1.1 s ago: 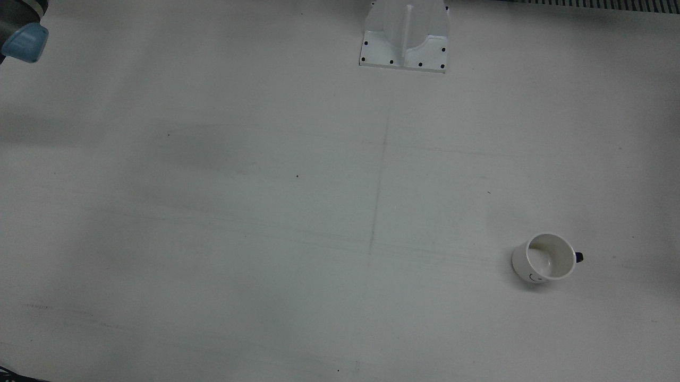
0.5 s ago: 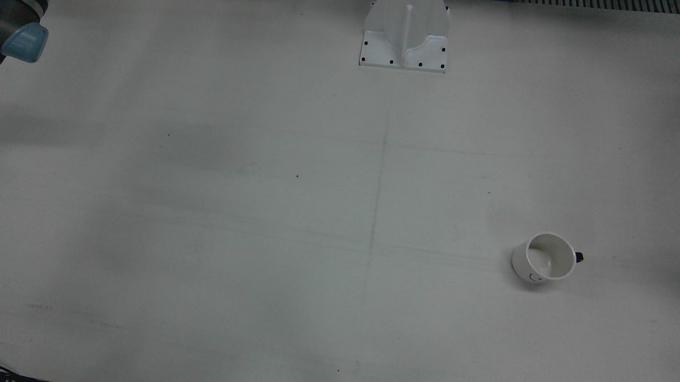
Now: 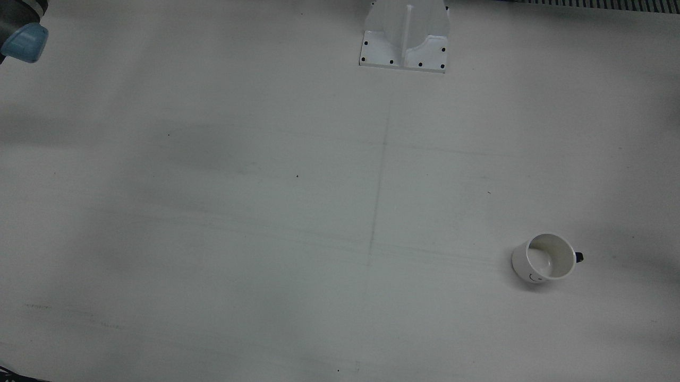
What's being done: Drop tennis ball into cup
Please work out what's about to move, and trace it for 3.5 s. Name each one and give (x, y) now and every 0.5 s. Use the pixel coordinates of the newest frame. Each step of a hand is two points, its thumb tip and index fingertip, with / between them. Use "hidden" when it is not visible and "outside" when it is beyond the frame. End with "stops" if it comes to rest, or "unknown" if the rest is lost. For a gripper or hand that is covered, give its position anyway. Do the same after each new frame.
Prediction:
yellow-green tennis ball: hidden hidden (607, 260) (585, 260) (562, 259) (544, 259) stops
five-fingered robot hand: outside outside (593, 237)/(574, 303) (584, 228)/(571, 305) (576, 219)/(568, 306) (568, 212)/(565, 308) outside outside

